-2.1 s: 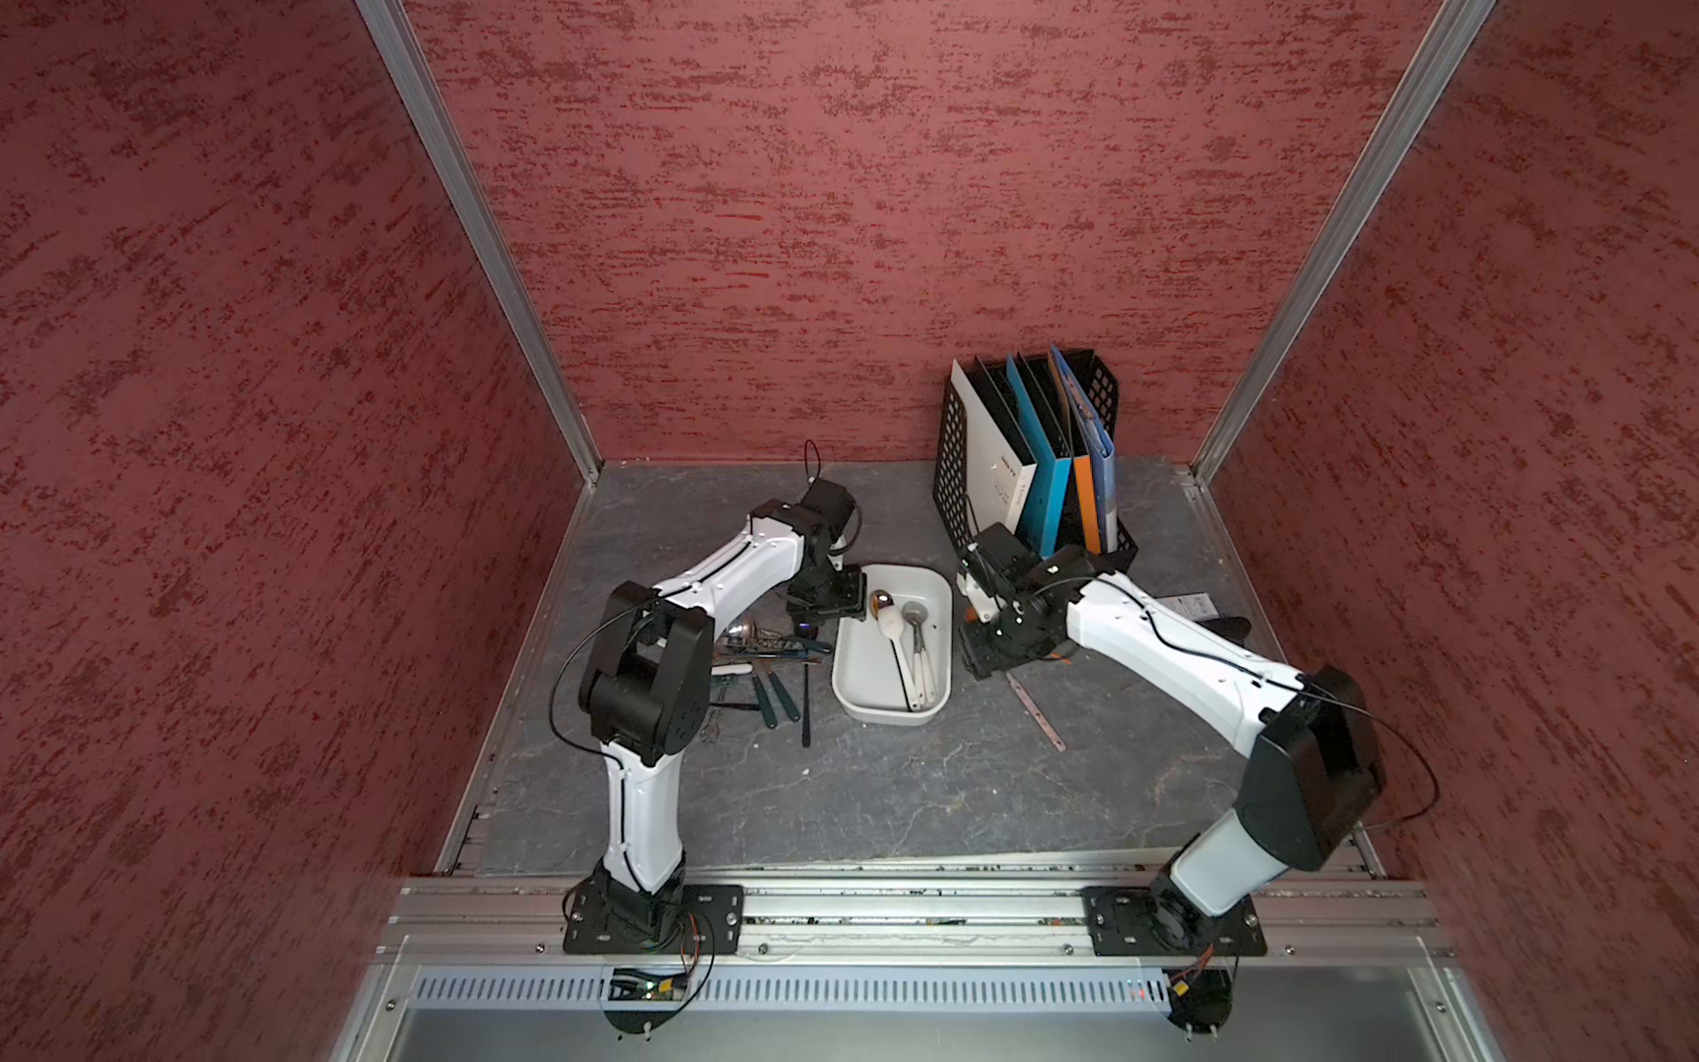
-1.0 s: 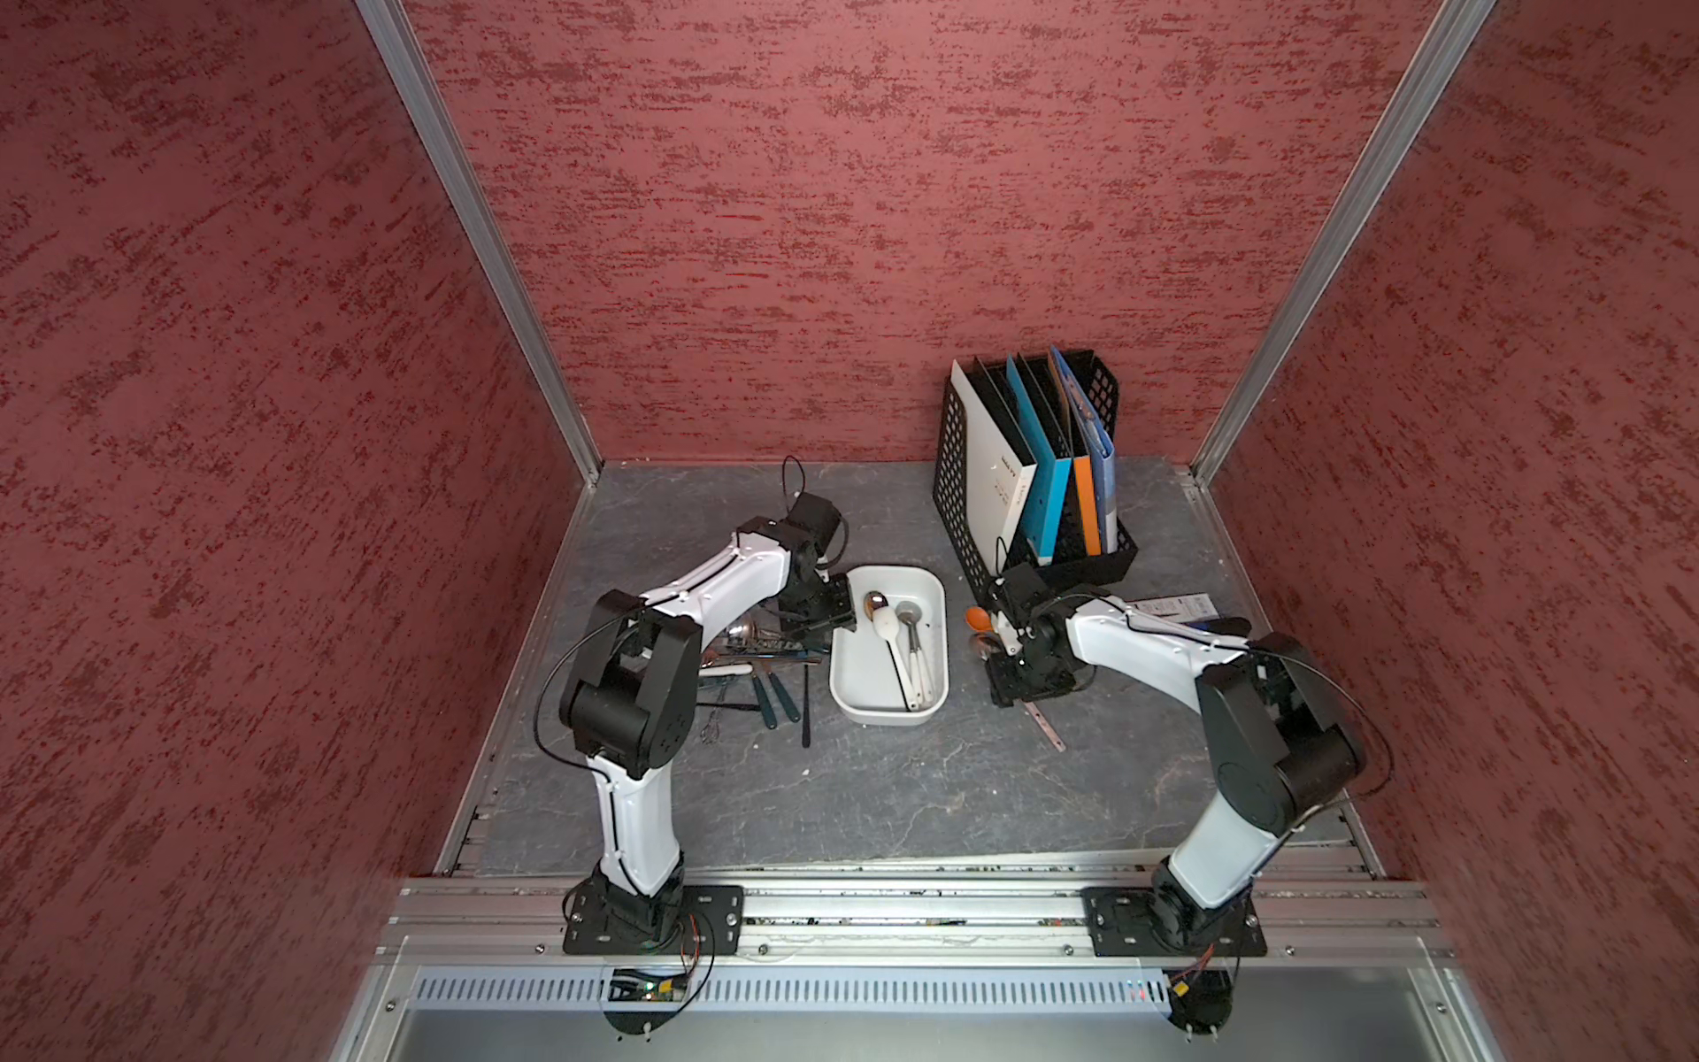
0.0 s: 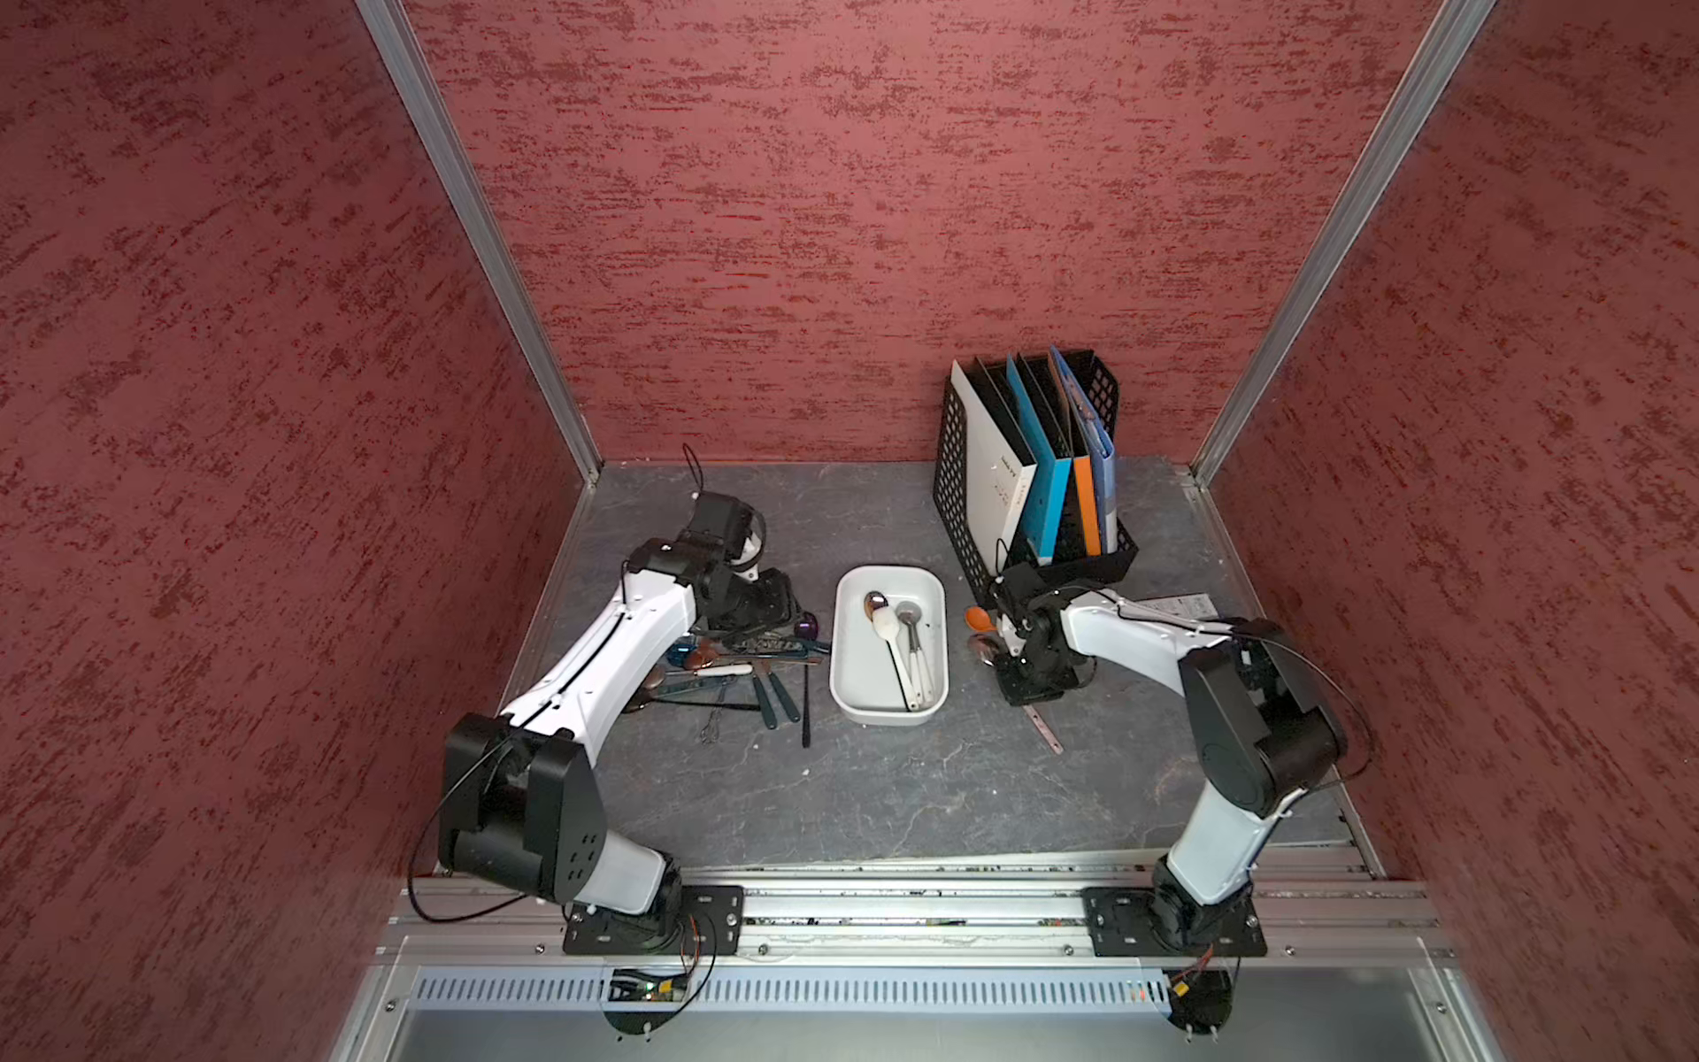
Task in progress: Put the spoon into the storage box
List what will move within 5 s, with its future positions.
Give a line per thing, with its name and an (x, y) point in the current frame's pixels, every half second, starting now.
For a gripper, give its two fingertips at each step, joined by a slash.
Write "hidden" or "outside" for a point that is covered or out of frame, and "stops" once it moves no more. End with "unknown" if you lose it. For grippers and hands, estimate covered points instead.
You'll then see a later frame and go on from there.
pink-handled spoon: (1022, 698) (1009, 704) (993, 691) (962, 649) (920, 627) (905, 649) stops
robot's left gripper: (763, 627)/(800, 614) (737, 636)/(774, 621) (737, 646)/(773, 631) (731, 658)/(767, 642) (733, 663)/(769, 645) (738, 660)/(772, 642) (740, 661)/(775, 644) (740, 664)/(775, 646) (747, 651)/(784, 637) (766, 645)/(805, 634) (769, 653)/(808, 643)
robot's right gripper: (1010, 704)/(1024, 701) (1005, 707)/(1013, 705) (991, 710)/(998, 709) (962, 639)/(969, 637) (916, 628)/(923, 627) (903, 654)/(909, 653) (908, 667)/(914, 665) (904, 669)/(922, 664) (922, 652)/(956, 637) (984, 650)/(1023, 631) (984, 629)/(1020, 611)

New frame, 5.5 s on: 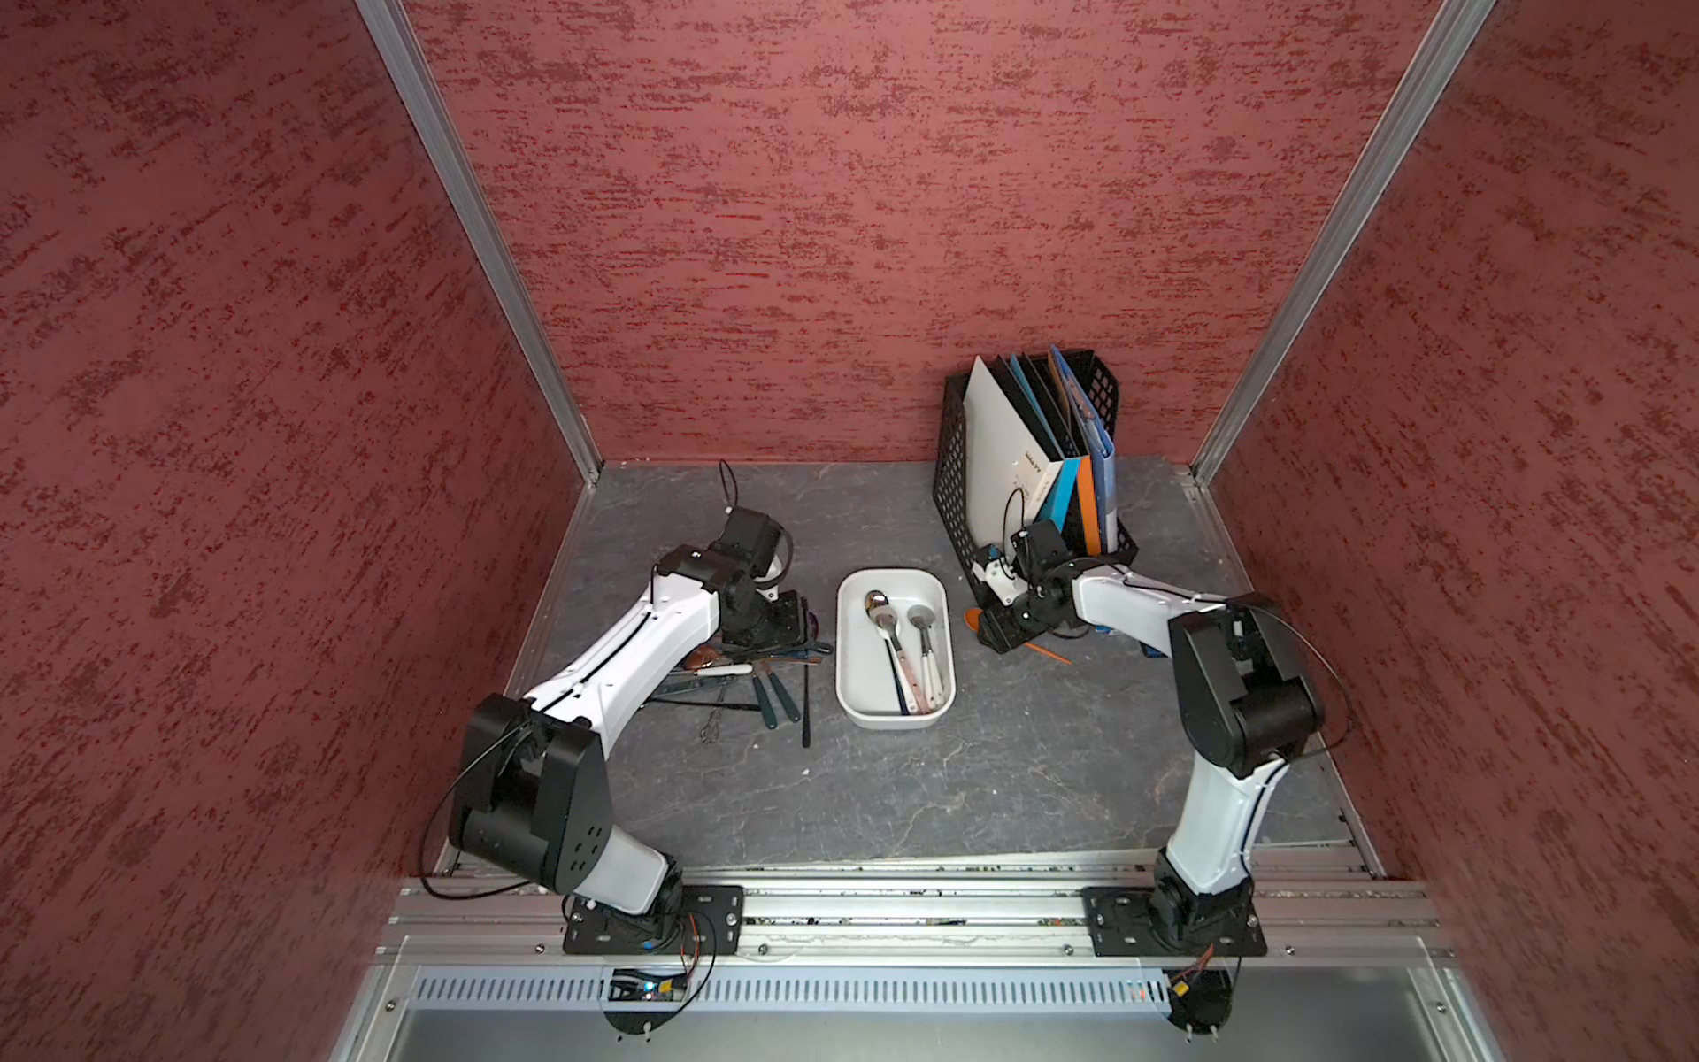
orange spoon: (1019, 640) (1017, 643) (1014, 645) (1014, 645) (1014, 645) (1014, 645) (1012, 647) (1002, 657) (994, 668) (988, 688) (948, 621)
robot's left gripper: (772, 650)/(812, 640) (772, 650)/(812, 641) (764, 655)/(804, 645) (756, 662)/(796, 650) (754, 661)/(794, 649) (755, 661)/(795, 649) (755, 660)/(795, 647) (750, 665)/(790, 652) (748, 667)/(787, 653) (731, 677)/(770, 659) (698, 688)/(736, 661)
robot's right gripper: (982, 638)/(1011, 623) (986, 640)/(1006, 631) (988, 647)/(1003, 640) (983, 672)/(998, 665) (991, 663)/(1014, 646) (994, 654)/(1016, 637) (995, 655)/(1012, 644) (991, 666)/(1002, 660) (991, 670)/(994, 668) (987, 684)/(991, 682) (947, 616)/(951, 616)

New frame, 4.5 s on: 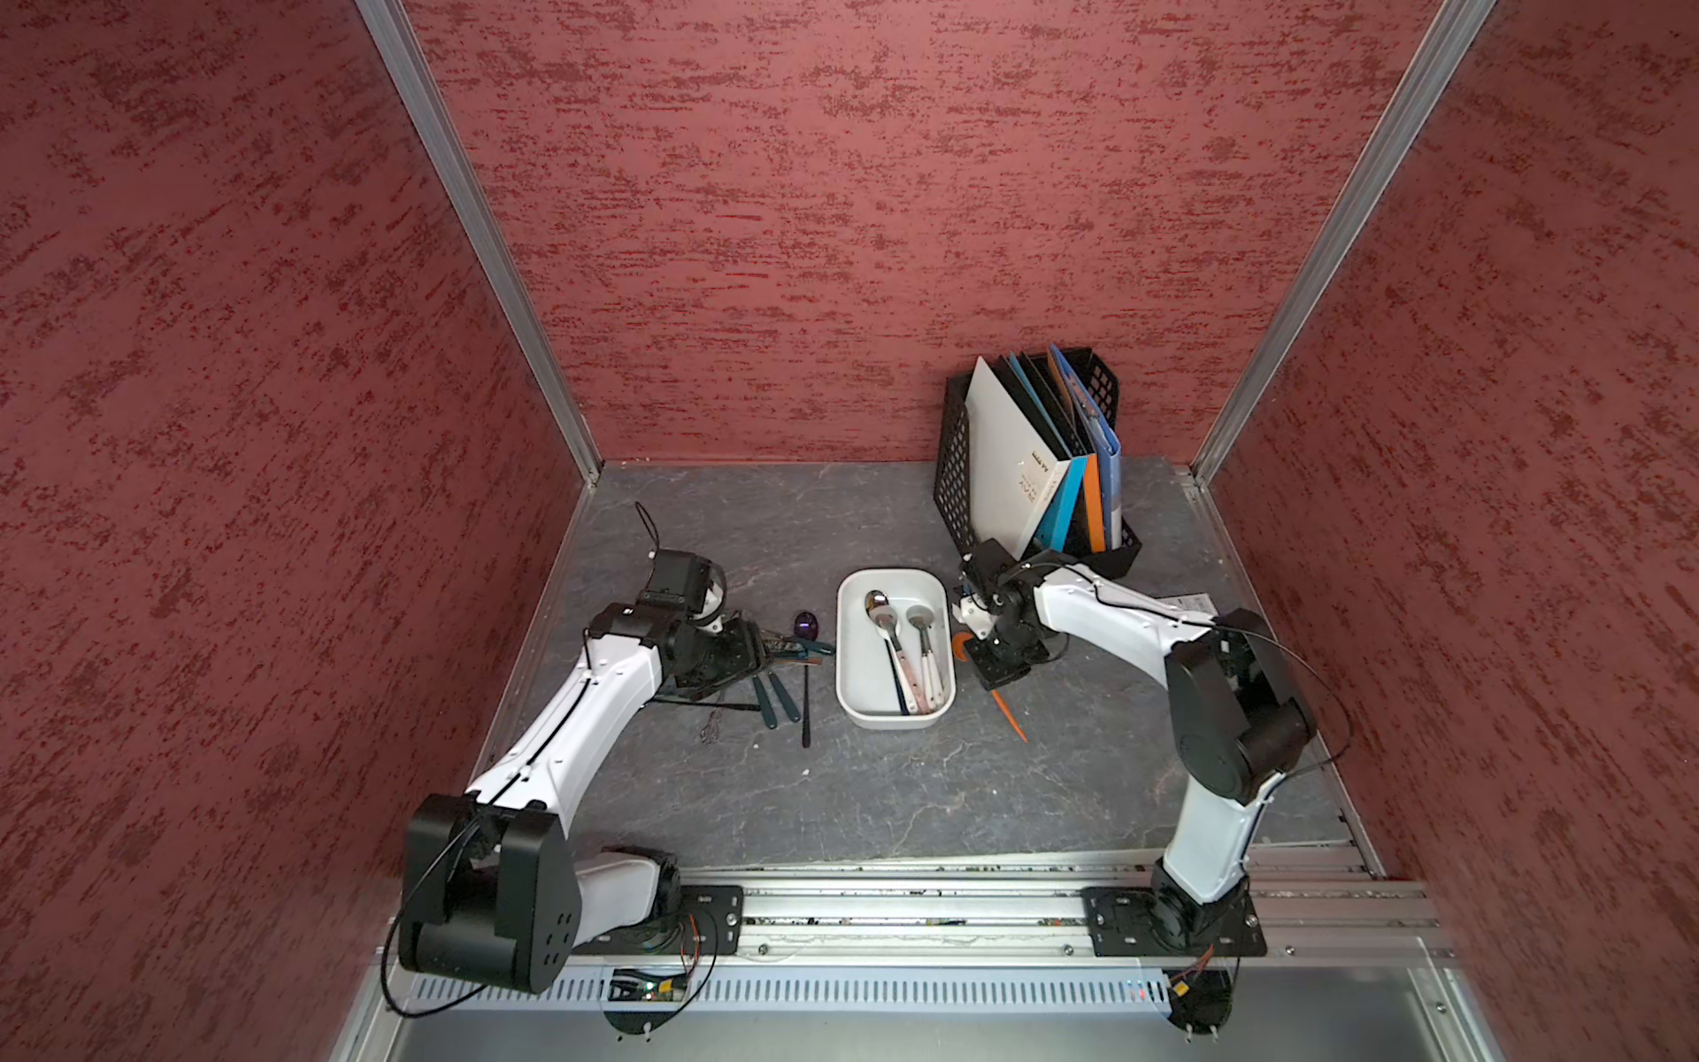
orange spoon: (988, 688) (948, 621) (910, 650) stops
robot's left gripper: (731, 677)/(770, 659) (698, 688)/(736, 661) (685, 692)/(722, 663) (665, 705)/(699, 669) (662, 722)/(688, 683) (685, 694)/(704, 662) (686, 698)/(697, 674) (684, 705)/(692, 687) (683, 718)/(693, 699) (682, 718)/(689, 708) (685, 714)/(686, 711)
robot's right gripper: (987, 684)/(991, 682) (947, 616)/(951, 616) (911, 643)/(914, 644) (907, 654)/(916, 654) (900, 640)/(924, 640) (921, 633)/(944, 628) (928, 636)/(948, 630) stops

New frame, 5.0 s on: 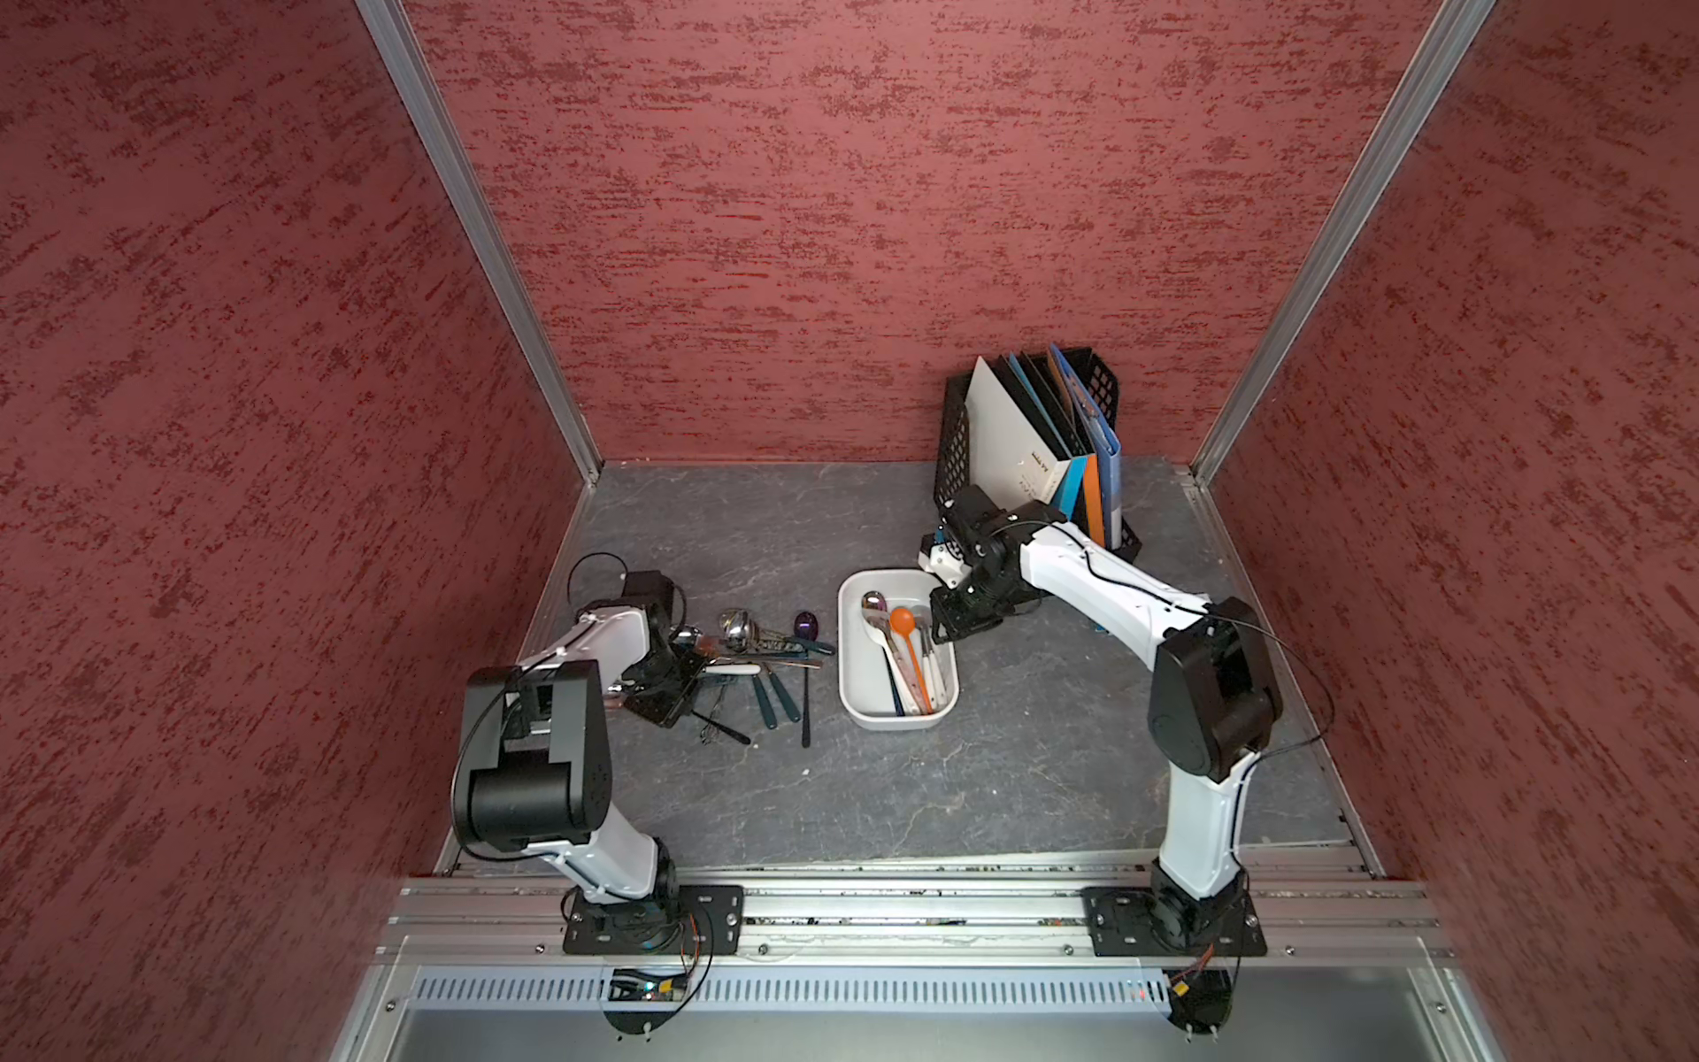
black spoon: (685, 712) (680, 730) (736, 688) (818, 621) (886, 635) (901, 643) (903, 649) stops
robot's left gripper: (685, 714)/(686, 711) (671, 728)/(673, 725) (705, 683)/(707, 681) (838, 592)/(841, 592) (896, 617)/(898, 616) (903, 630)/(906, 629) (908, 641)/(911, 641) (907, 652)/(912, 651) (889, 652)/(907, 648) (727, 650)/(748, 629) (675, 698)/(693, 666)
robot's right gripper: (938, 639)/(956, 632) (941, 642)/(960, 637) (953, 653)/(973, 648) (993, 648)/(1014, 645) (1010, 665)/(1032, 663) (1010, 670)/(1033, 669) (1010, 676)/(1032, 674) (1007, 676)/(1029, 675) (1005, 677)/(1029, 676) (997, 675)/(1023, 673) (991, 680)/(1016, 678)

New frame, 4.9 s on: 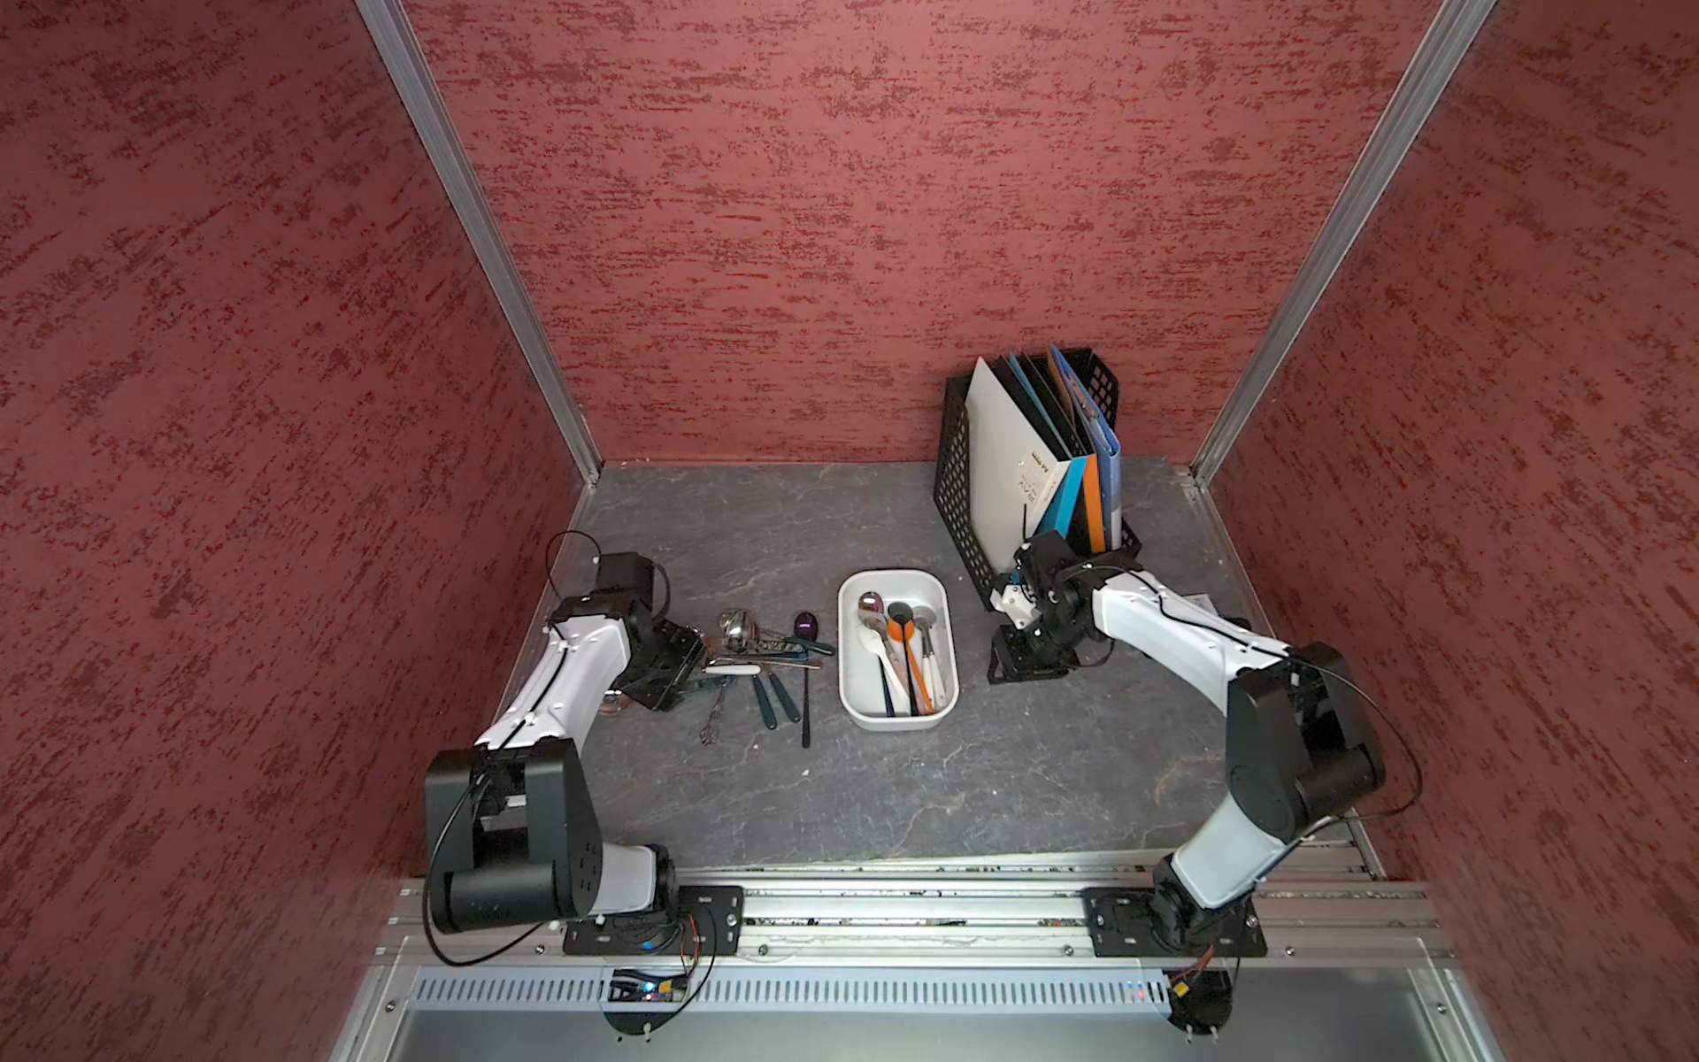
green-handled spoon: (658, 690) (658, 690) (658, 690) (658, 690) (658, 690) (663, 695) (664, 698) (664, 706) (727, 661) (868, 627) (872, 642)
robot's left gripper: (681, 695)/(700, 664) (674, 704)/(690, 672) (672, 703)/(685, 674) (672, 701)/(684, 676) (668, 710)/(680, 681) (668, 710)/(677, 691) (668, 710)/(674, 701) (662, 716)/(669, 708) (727, 657)/(736, 652) (866, 624)/(875, 622) (877, 647)/(885, 646)

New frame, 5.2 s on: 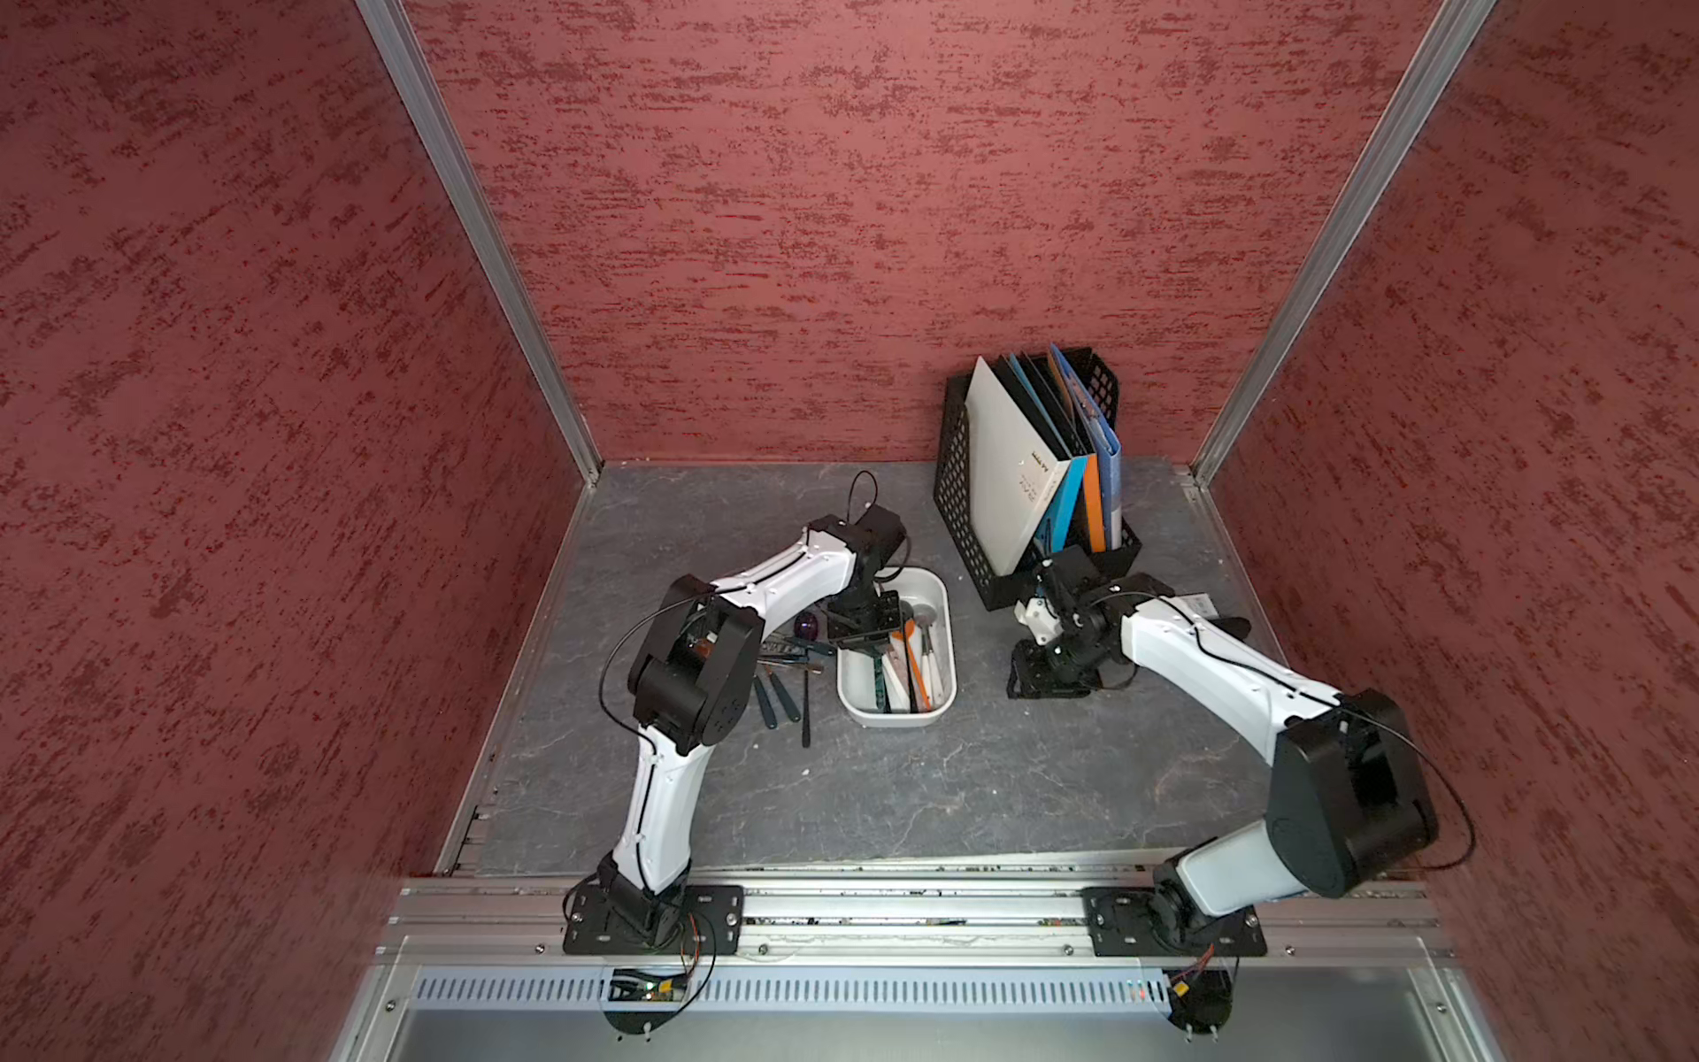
white-handled spoon: hidden hidden hidden (693, 669) (693, 669) (693, 671) (691, 676) (689, 683) (696, 679) (717, 656) (855, 608)
robot's left gripper: (874, 652)/(883, 650) (869, 658)/(885, 656) (853, 654)/(884, 650) (719, 650)/(749, 629) (680, 673)/(701, 647) (688, 690)/(705, 666) (691, 688)/(703, 671) (692, 690)/(698, 681) (684, 693)/(688, 688) (715, 651)/(719, 648) (857, 607)/(862, 606)

